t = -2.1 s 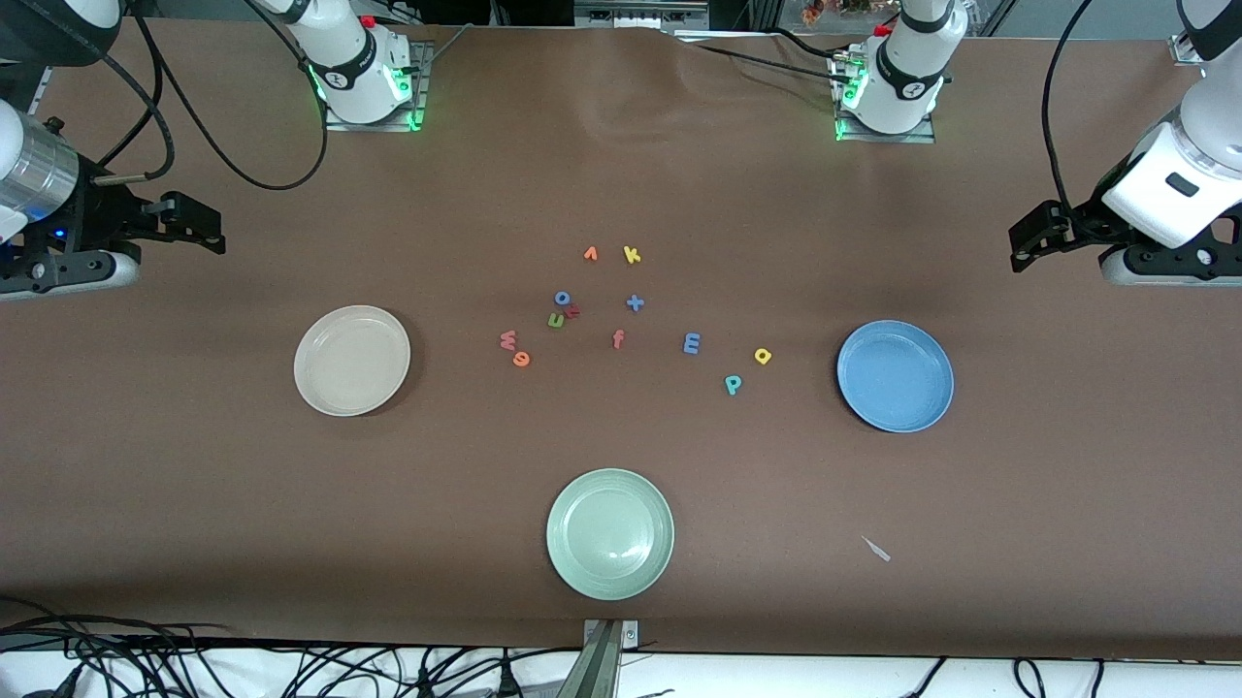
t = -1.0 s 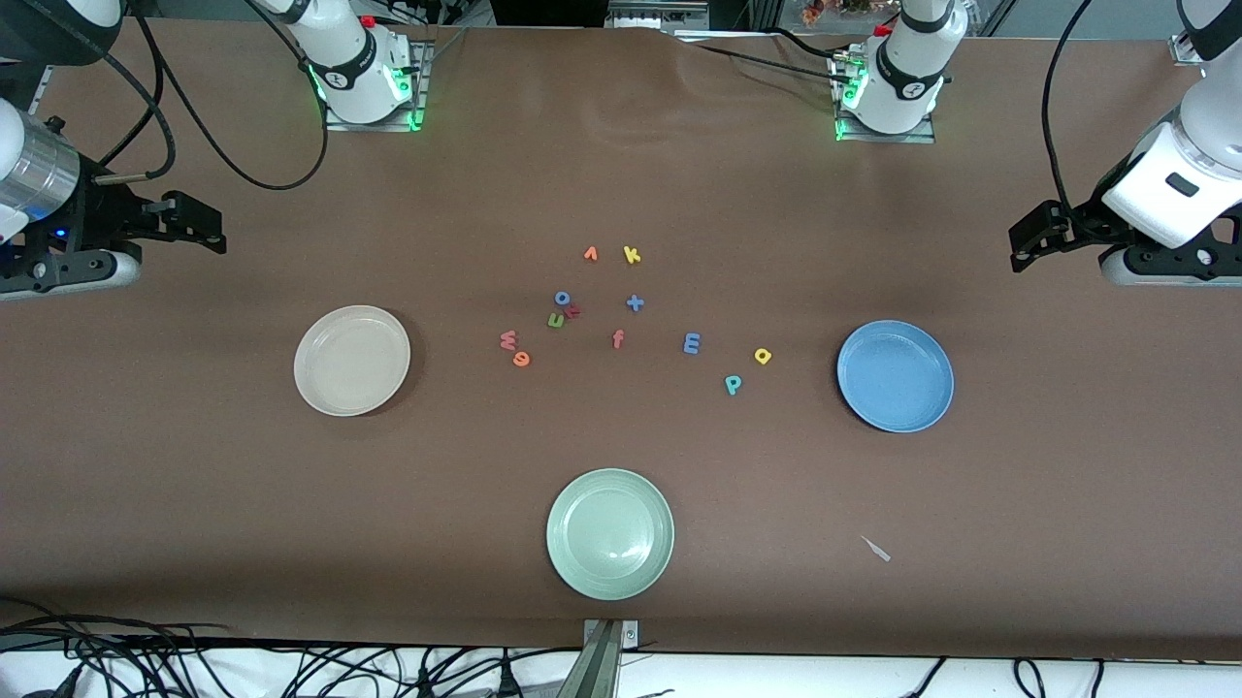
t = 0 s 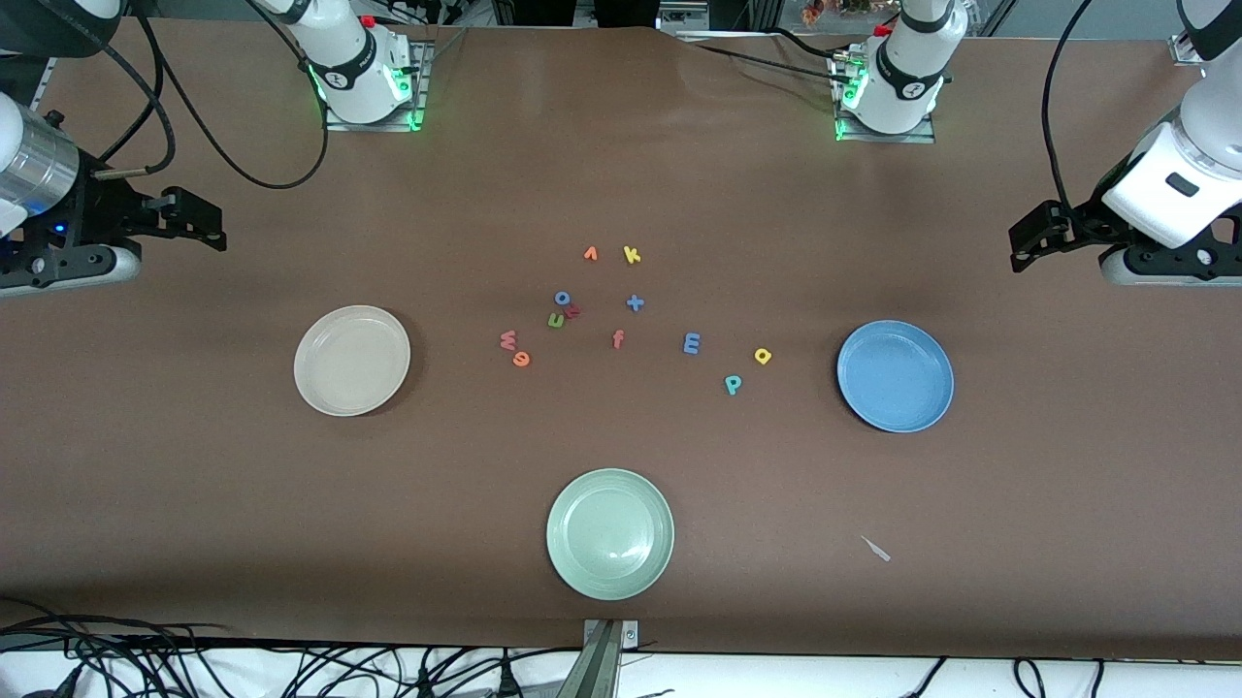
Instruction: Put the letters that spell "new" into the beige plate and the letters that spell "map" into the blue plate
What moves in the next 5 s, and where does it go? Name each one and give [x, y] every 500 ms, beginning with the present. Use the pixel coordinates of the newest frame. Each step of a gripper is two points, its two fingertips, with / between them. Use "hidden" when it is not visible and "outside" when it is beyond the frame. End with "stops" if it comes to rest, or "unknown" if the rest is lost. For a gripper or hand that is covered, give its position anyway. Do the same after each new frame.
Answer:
robot's left gripper: [1016, 263]/[1097, 263] [1016, 263]/[1097, 263] [1006, 264]/[1087, 265] [869, 294]/[937, 305] [760, 359]/[818, 362] [688, 347]/[740, 348] [668, 338]/[717, 341] [676, 331]/[703, 333] [690, 335]/[704, 336] [774, 341]/[789, 342] [852, 351]/[868, 353]
robot's right gripper: [142, 253]/[220, 243] [148, 254]/[225, 244] [180, 269]/[253, 259] [316, 293]/[382, 287] [412, 309]/[471, 303] [456, 319]/[509, 312] [464, 328]/[513, 322] [469, 334]/[515, 329] [480, 337]/[508, 334] [486, 338]/[500, 337] [415, 353]/[430, 351]

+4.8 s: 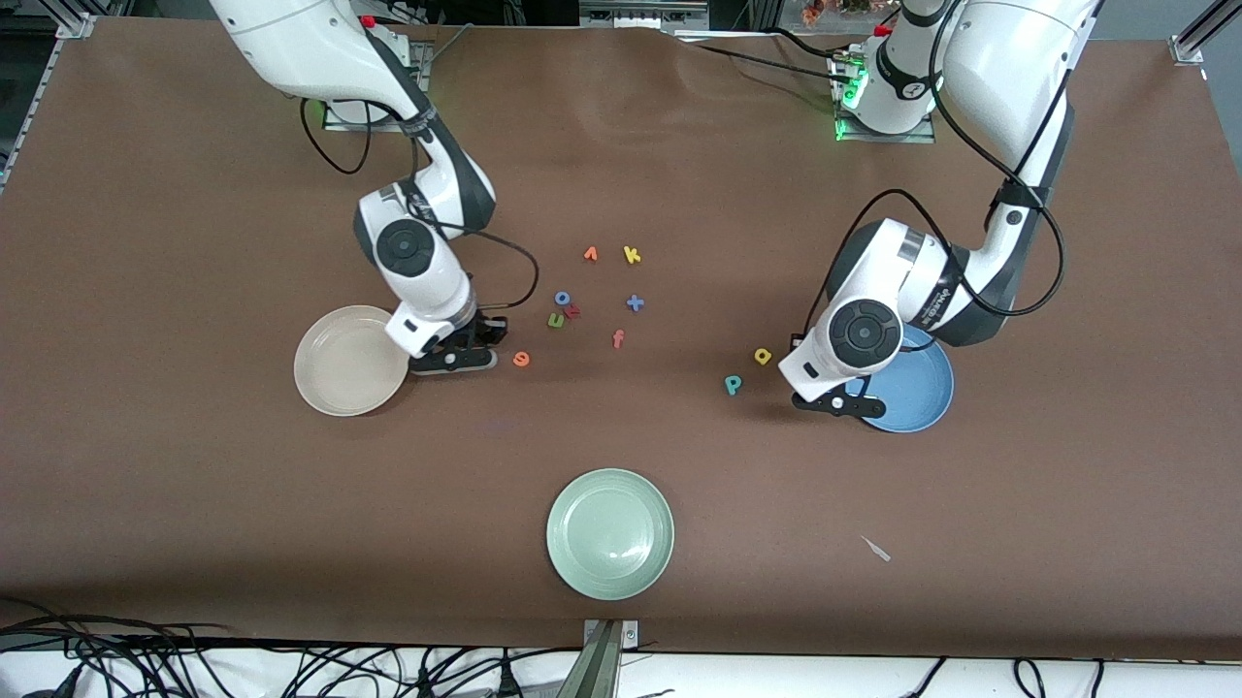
orange letter e: [520, 359] [520, 359] [520, 359] [520, 359] [520, 359] hidden hidden [441, 378] hidden hidden [363, 343]
robot's left gripper: [825, 345]/[841, 347] [896, 365]/[912, 368] [885, 365]/[915, 370] [851, 369]/[906, 380] [770, 369]/[825, 364] [724, 389]/[770, 375] [709, 384]/[749, 373] [716, 382]/[736, 376] [744, 380]/[759, 376] [854, 370]/[871, 370] [860, 361]/[899, 363]
robot's right gripper: [462, 345]/[476, 343] [368, 357]/[383, 354] [365, 354]/[409, 349] [462, 346]/[504, 347] [486, 353]/[526, 356] [500, 353]/[530, 356] [504, 359]/[519, 359] [400, 370]/[417, 368] [331, 337]/[350, 334] [400, 323]/[445, 322] [497, 320]/[537, 326]

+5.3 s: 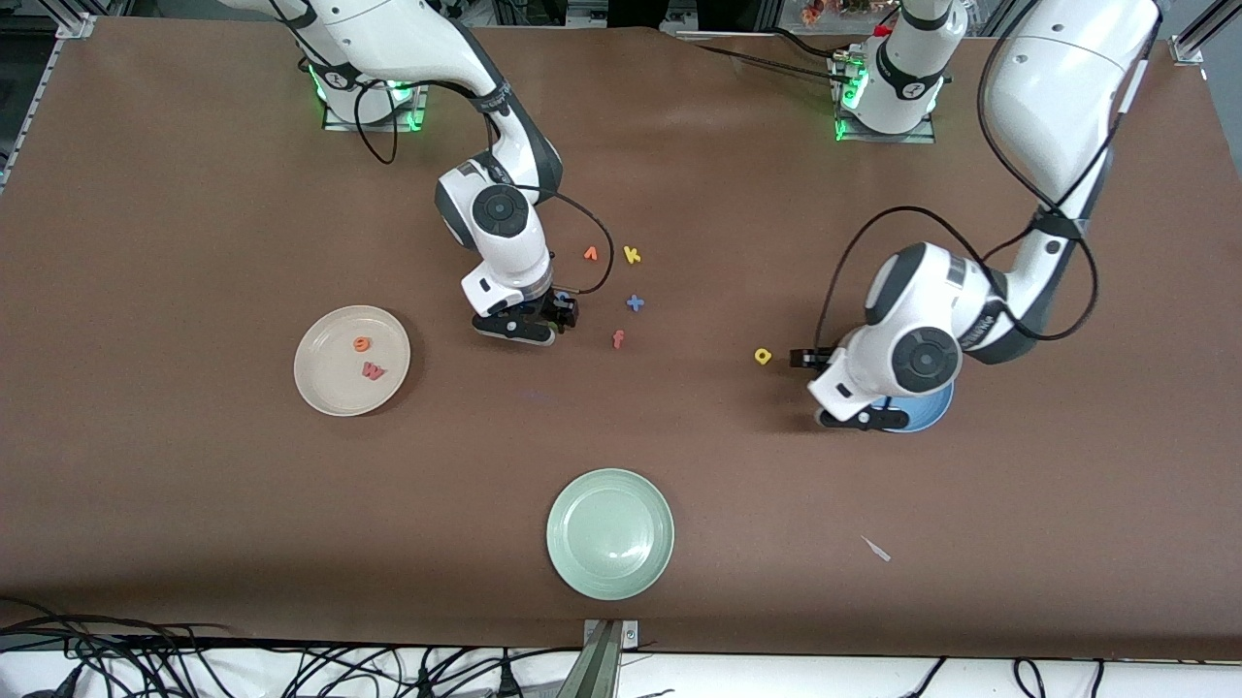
green letter n: [555, 320] hidden hidden hidden hidden hidden [388, 349] hidden [388, 349] stops
yellow letter a: [763, 355] hidden hidden hidden hidden hidden hidden hidden [889, 347] stops
robot's left gripper: [807, 355]/[860, 356] [740, 352]/[787, 345] [745, 364]/[781, 341] [748, 362]/[773, 344] [756, 355]/[767, 347] [828, 347]/[843, 342] [894, 345]/[909, 343] [880, 341]/[916, 339] [880, 340]/[944, 339] [947, 310]/[1023, 317] [975, 234]/[1054, 245]
robot's right gripper: [514, 316]/[553, 323] [528, 314]/[561, 320] [540, 318]/[553, 320] [439, 340]/[454, 340] [347, 351]/[365, 349] [401, 340]/[436, 337] [488, 322]/[525, 324] [388, 325]/[429, 323] [312, 279]/[361, 272] [190, 277]/[252, 264] [182, 258]/[256, 243]

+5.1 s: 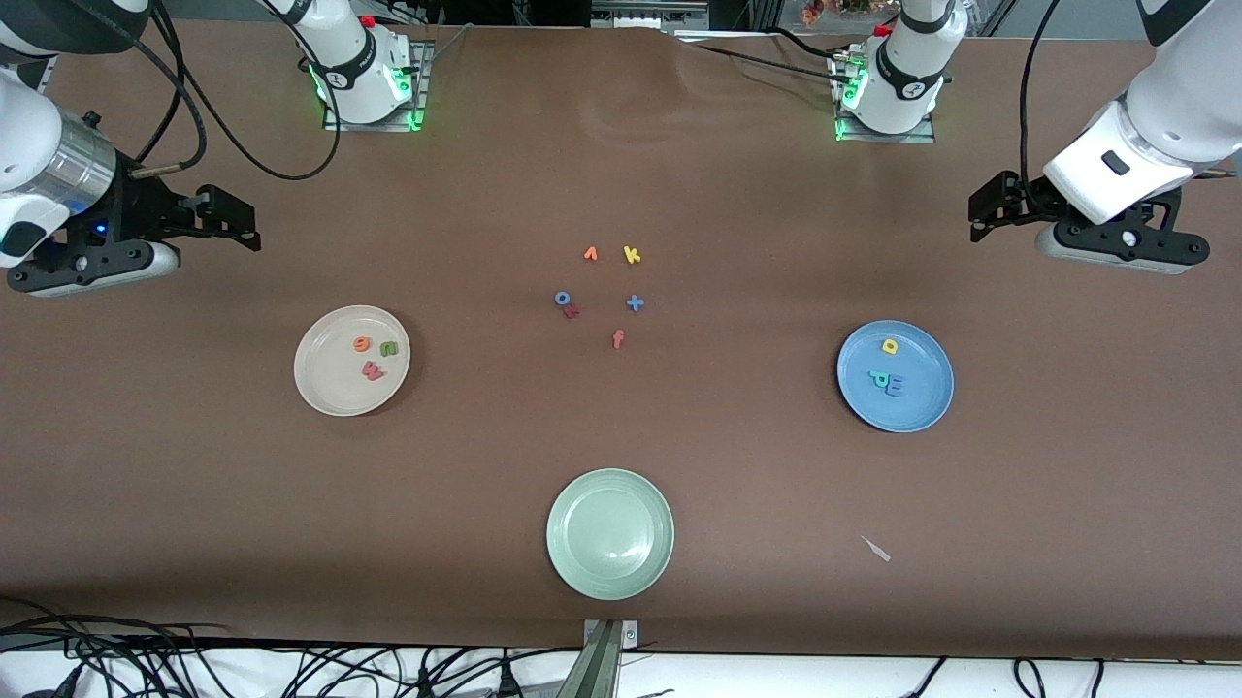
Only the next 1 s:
robot's left gripper: [975, 234]/[1054, 245] [1004, 244]/[1082, 252] [1001, 243]/[1080, 252]

